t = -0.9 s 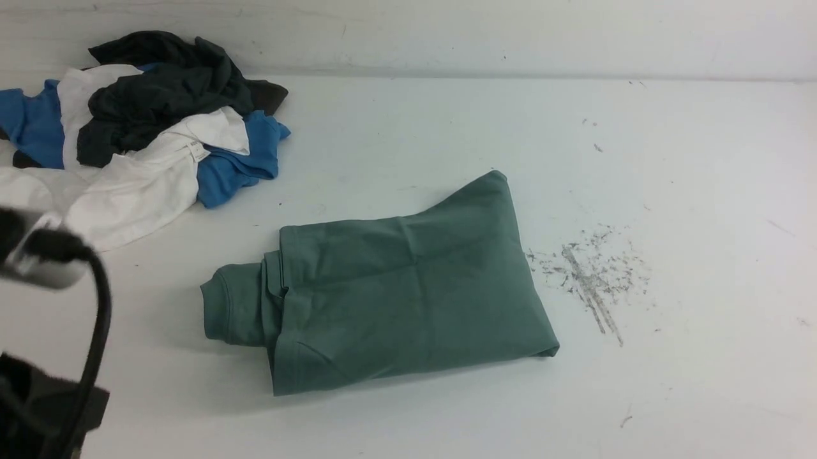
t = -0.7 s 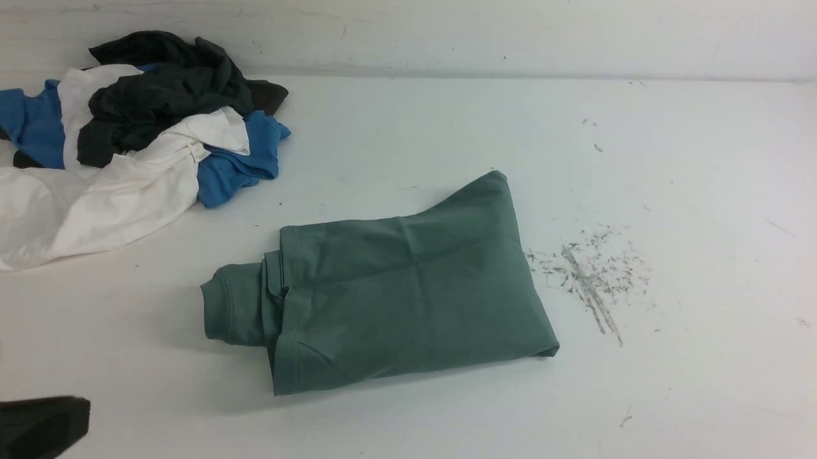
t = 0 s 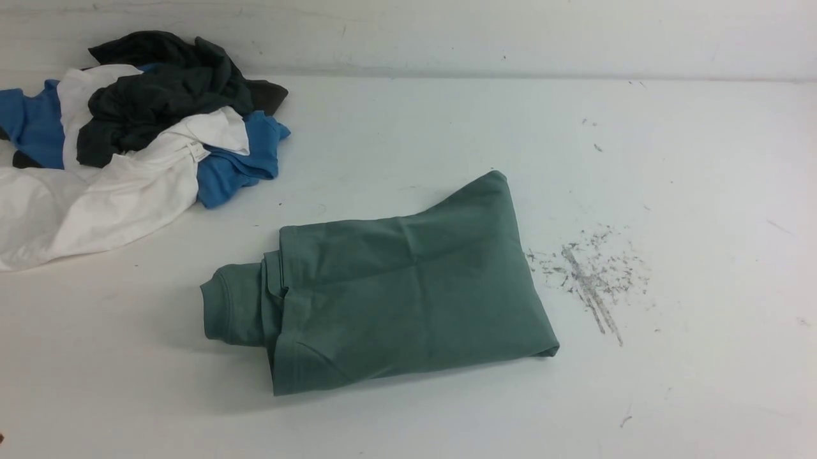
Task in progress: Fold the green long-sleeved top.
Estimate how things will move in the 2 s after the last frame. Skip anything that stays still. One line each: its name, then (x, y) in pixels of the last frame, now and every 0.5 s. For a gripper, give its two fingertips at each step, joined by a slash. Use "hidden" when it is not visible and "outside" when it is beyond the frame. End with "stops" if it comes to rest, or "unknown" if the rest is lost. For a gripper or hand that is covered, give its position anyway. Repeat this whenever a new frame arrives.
robot's left gripper: outside (6, 404)/(7, 404) (29, 458)/(30, 458) stops

